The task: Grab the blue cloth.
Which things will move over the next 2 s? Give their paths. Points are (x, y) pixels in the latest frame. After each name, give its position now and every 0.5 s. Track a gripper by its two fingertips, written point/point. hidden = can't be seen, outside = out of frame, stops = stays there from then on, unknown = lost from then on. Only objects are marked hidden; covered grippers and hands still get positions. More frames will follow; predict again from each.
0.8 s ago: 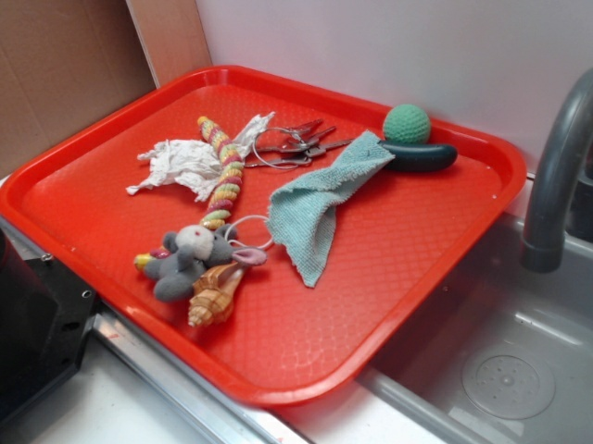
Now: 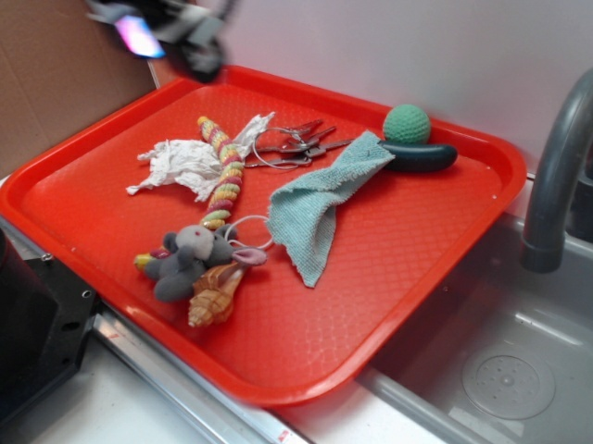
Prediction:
light blue cloth: (321, 202) (309, 209) (297, 217) (235, 155) (139, 46)
robot's right gripper: (165, 66)/(210, 85) (334, 144)/(378, 168) (332, 210)/(357, 234) (297, 194)/(309, 206) (185, 20)/(199, 25)

